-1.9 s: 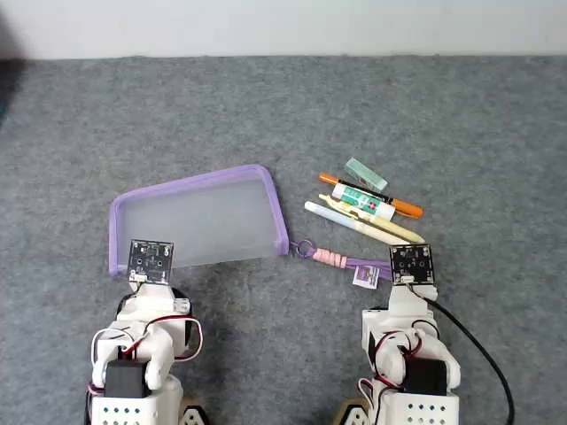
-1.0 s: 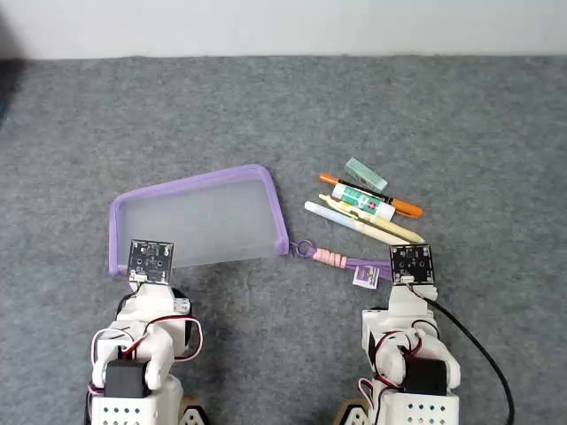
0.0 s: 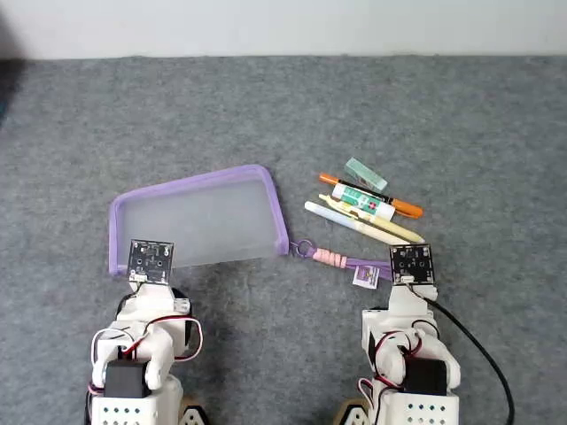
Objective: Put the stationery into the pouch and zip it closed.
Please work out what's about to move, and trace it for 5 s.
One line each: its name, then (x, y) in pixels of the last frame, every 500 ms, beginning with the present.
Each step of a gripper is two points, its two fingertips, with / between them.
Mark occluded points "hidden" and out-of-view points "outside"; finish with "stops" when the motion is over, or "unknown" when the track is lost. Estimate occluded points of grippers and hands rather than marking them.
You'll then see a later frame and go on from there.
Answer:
purple mesh zipper pouch: (198, 221) (198, 221) (198, 221) (198, 221) (198, 221) (198, 221) (198, 221) (198, 221) (197, 231) (190, 236) (181, 241)
right gripper: (398, 276)/(408, 276) (400, 276)/(410, 276) (404, 275)/(416, 275) (389, 256)/(407, 252) (334, 232)/(358, 220) (303, 238)/(328, 220) (310, 251)/(332, 233) (318, 253)/(329, 243) (306, 252)/(314, 245) (277, 256)/(285, 250) (244, 263)/(251, 256)

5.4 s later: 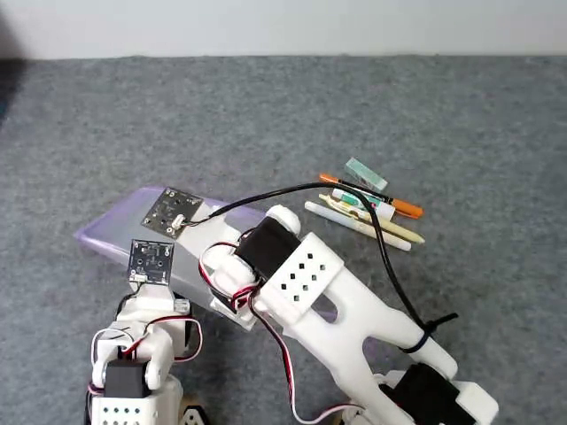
purple mesh zipper pouch: (174, 244) (158, 224) (143, 204) (140, 200) (140, 199) (139, 199) (137, 198) (143, 195) (176, 199) (182, 202) (199, 201)
left gripper: (149, 271)/(159, 272) (120, 267)/(152, 261) (91, 262)/(144, 251) (103, 257)/(160, 251) (121, 253)/(174, 251) (125, 251)/(174, 248) (125, 245)/(165, 245) (123, 238)/(135, 238) (122, 243)/(130, 243) (116, 246)/(123, 245) (141, 247)/(167, 246)
right gripper: (218, 267)/(225, 260) (201, 250)/(207, 243) (183, 232)/(190, 225) (180, 229)/(186, 222) (181, 229)/(187, 222) (181, 233)/(187, 226) (177, 244)/(183, 237) (184, 241)/(190, 234) (219, 223)/(225, 216) (270, 221)/(276, 214) (267, 226)/(273, 219)

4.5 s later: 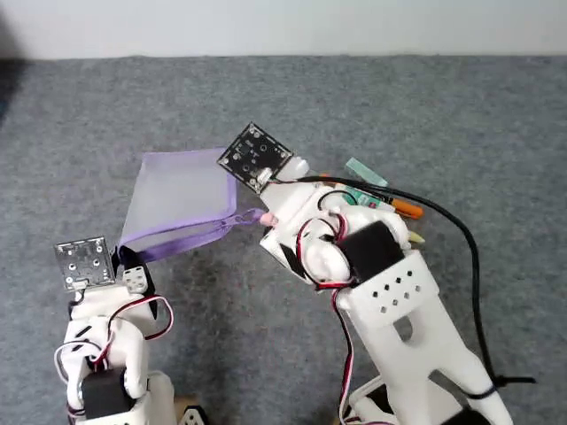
purple mesh zipper pouch: (182, 202) (199, 201) (200, 212) (199, 230) (206, 244) (206, 236) (206, 229) stops
pale blue and cream pen: hidden hidden hidden hidden (358, 226) (358, 226) (356, 226) (352, 226) (348, 227) (347, 195) hidden
left gripper: (116, 246)/(123, 245) (141, 247)/(167, 246) (145, 247)/(174, 253) (144, 249)/(161, 262) (146, 252)/(164, 265) (145, 243)/(162, 250) (146, 239)/(162, 242) (147, 239)/(162, 241) (149, 239)/(163, 241) (149, 239)/(163, 241) (147, 230)/(159, 230)
right gripper: (270, 221)/(276, 214) (267, 226)/(273, 219) (275, 225)/(281, 218) (292, 224)/(303, 214) (328, 225)/(358, 210) (344, 213)/(375, 200) (334, 208)/(358, 196) (323, 209)/(340, 199) (313, 210)/(322, 203) (315, 168)/(325, 162) (329, 128)/(340, 123)

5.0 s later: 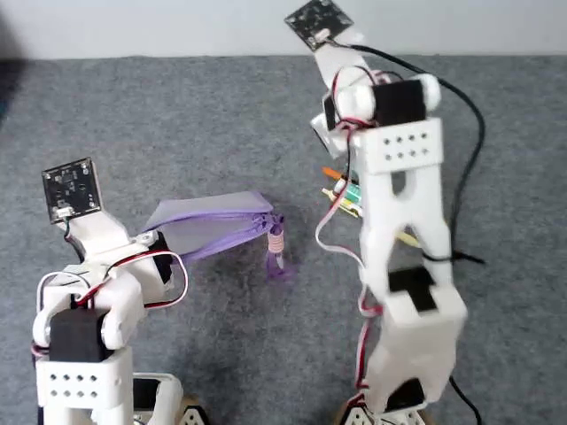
purple mesh zipper pouch: (206, 226) (212, 216) stops
pale blue and cream pen: hidden (314, 200) (244, 177) (174, 154) (196, 153) (231, 191) (286, 250) (267, 240) hidden hidden (211, 220)
left gripper: (147, 230)/(159, 230) (154, 215)/(165, 217) (157, 211)/(167, 214) stops
right gripper: (329, 128)/(340, 123) (289, 154)/(306, 145) (206, 129)/(225, 118) (122, 104)/(145, 91) (150, 103)/(174, 91) (194, 142)/(221, 129) (254, 206)/(280, 192) (237, 198)/(261, 184) (216, 189)/(240, 171) (204, 192)/(231, 165) (251, 162)/(269, 143)

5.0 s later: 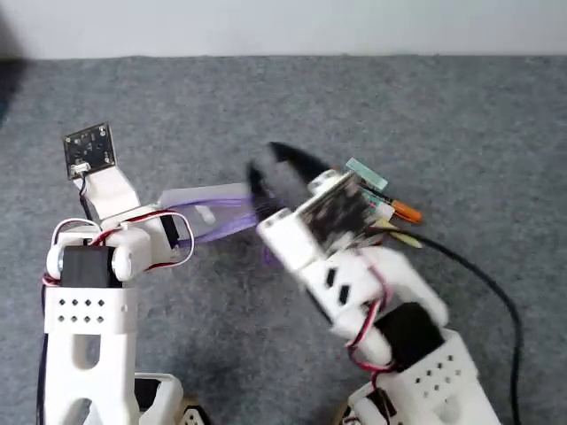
yellow click pen: (372, 219) (372, 219) (372, 219) (372, 219) (372, 219) (367, 218) (352, 227) (360, 252) (347, 257) (302, 235) (213, 172)
right gripper: (251, 162)/(269, 143) (333, 166)/(356, 156) (343, 186)/(364, 174) (340, 196)/(359, 181) (338, 201)/(354, 186) (338, 199)/(347, 191) (336, 204)/(346, 197) (340, 218)/(352, 212) (329, 219)/(346, 214) (283, 204)/(304, 196) (185, 165)/(206, 147)

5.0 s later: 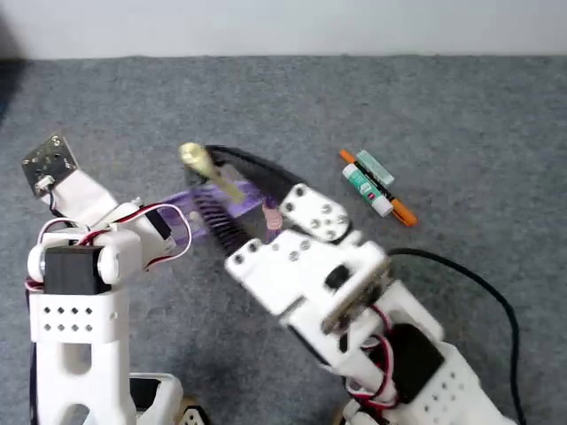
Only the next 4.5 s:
pale blue and cream pen: (202, 220) (202, 220) (201, 220) (199, 220) (199, 221) (199, 223) (199, 225) (201, 216) (202, 208) (202, 205)
yellow click pen: (213, 172) (186, 177) (185, 181) (201, 182) (208, 190) (202, 205) (195, 221) (207, 209) (219, 197) (221, 194)
right gripper: (185, 165)/(206, 147) (155, 172)/(173, 154) (155, 174)/(172, 157) (176, 173)/(192, 158) (197, 175)/(213, 162) (219, 183)/(233, 170) (240, 190)/(252, 179) (288, 171)/(305, 162) (336, 153)/(358, 145) (345, 166)/(367, 156)

